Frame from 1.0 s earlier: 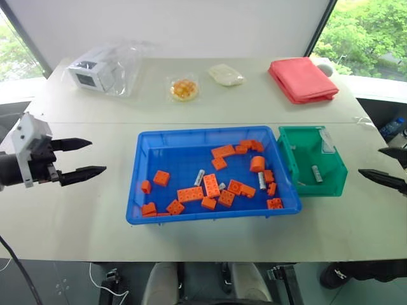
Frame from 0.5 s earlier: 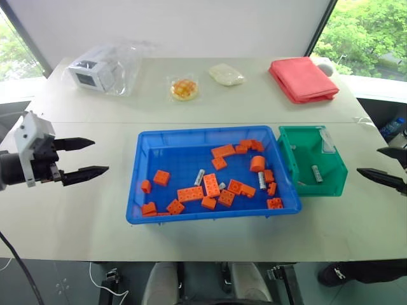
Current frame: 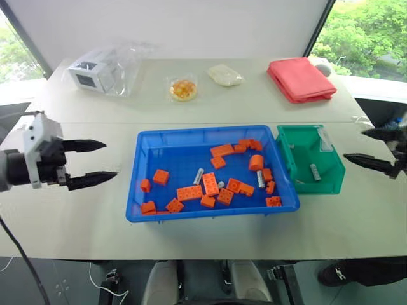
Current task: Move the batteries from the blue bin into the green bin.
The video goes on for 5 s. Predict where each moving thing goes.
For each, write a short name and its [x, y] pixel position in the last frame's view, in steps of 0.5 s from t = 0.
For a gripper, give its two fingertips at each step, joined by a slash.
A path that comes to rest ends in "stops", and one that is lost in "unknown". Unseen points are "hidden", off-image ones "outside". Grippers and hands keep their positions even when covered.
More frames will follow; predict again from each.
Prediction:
gray battery: [199, 177] [199, 177] [199, 176] [199, 175] [205, 161] [316, 147] [304, 179] [304, 179] hidden hidden [304, 179]
gray battery: [220, 188] [220, 188] hidden hidden [220, 188] [220, 188] [220, 188] [220, 188] [223, 184] [236, 164] [249, 144]
long orange brick: [211, 185] [211, 185] [212, 185] [214, 186] [213, 184] [213, 184] [213, 184] [213, 184] [213, 183] [211, 179] [210, 175]
left gripper: [107, 146]/[118, 173] [141, 158]/[142, 193] [147, 154]/[149, 186] [149, 147]/[153, 180] [160, 146]/[163, 179] [177, 150]/[179, 182] [177, 148]/[178, 181] [172, 150]/[176, 183] [168, 146]/[173, 179] [169, 144]/[174, 177] [170, 142]/[175, 174]
right gripper: [361, 132]/[343, 155] [238, 121]/[234, 151] [200, 159]/[194, 183] [201, 167]/[196, 184] [209, 154]/[201, 168] [319, 139]/[300, 152] [272, 130]/[259, 153] [228, 166]/[227, 182] [226, 173]/[226, 182] [239, 158]/[237, 166] [252, 142]/[249, 149]

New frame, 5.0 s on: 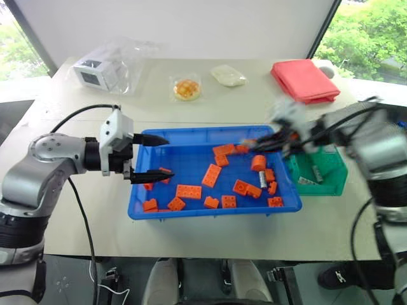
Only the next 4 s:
gray battery: [249, 144] [309, 159] [309, 177] [309, 177] [311, 177] stops
gray battery: [261, 180] [261, 180] [261, 180] [261, 180] [261, 180] [260, 179] [250, 179] [316, 142] [297, 154]
left gripper: [170, 142]/[175, 174] [179, 138]/[182, 169] [180, 140]/[184, 171] [174, 140]/[180, 171] [174, 137]/[181, 168] [175, 134]/[181, 166] [174, 133]/[182, 164] [167, 136]/[175, 165] [137, 133]/[144, 161]
right gripper: [252, 142]/[249, 149] [309, 148]/[302, 158] [265, 152]/[267, 172] [259, 165]/[262, 186] [258, 167]/[262, 187] [257, 169]/[262, 188] [247, 168]/[251, 188] [320, 133]/[308, 151] [336, 134]/[326, 162]

